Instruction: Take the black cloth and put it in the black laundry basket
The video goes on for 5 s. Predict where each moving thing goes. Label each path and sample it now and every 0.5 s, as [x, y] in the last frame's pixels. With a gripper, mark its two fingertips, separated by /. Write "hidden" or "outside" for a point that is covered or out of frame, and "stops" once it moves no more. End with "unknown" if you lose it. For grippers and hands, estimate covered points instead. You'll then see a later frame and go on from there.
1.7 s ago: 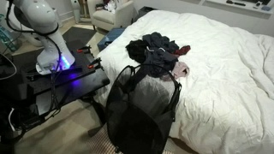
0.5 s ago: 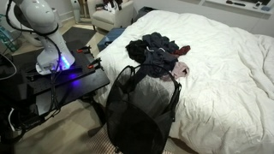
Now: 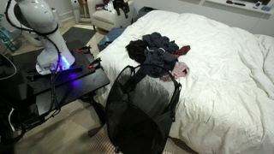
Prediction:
black cloth: [137, 50] [137, 50] [137, 50] [137, 50] [137, 50] [137, 51] [137, 51] [137, 51] [138, 49] [139, 44] [139, 37]
gripper: [127, 18]/[120, 15] [132, 29]/[125, 26] [138, 35]/[130, 32] [141, 39]/[134, 36] [142, 43]/[135, 41] [140, 49]/[133, 46] [141, 51]/[135, 48] [140, 50]/[138, 49] [141, 45]/[139, 44] [142, 33]/[140, 32] [141, 17]/[140, 17]

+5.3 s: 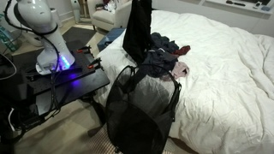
black cloth: [138, 31] [137, 25] [146, 26] [148, 28] [151, 30] [154, 38] [161, 45] [164, 53] [152, 71] [144, 102] [138, 125]
gripper: [140, 4]/[139, 4] outside outside outside outside outside outside [169, 20]/[172, 19] [159, 38]/[163, 36] [156, 35]/[167, 30] [159, 17]/[168, 11]

